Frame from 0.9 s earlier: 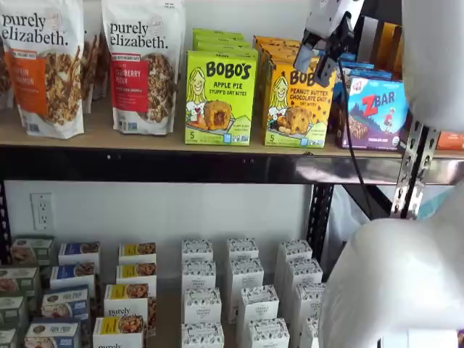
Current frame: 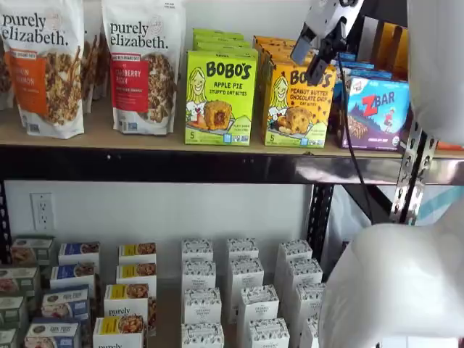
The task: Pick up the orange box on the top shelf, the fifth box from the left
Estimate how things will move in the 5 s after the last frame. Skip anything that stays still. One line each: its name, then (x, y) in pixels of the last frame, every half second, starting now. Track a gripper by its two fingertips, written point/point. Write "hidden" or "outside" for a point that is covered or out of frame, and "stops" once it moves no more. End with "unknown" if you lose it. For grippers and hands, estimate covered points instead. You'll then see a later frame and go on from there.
robot gripper: (297, 62)/(311, 82) (304, 51)/(317, 76) (308, 45)/(319, 71) (307, 47)/(318, 73) (307, 55)/(320, 79) (307, 64)/(320, 87) (307, 72)/(320, 95) (307, 76)/(320, 99) (307, 79)/(319, 102) (307, 80)/(318, 102) (308, 82)/(317, 102)

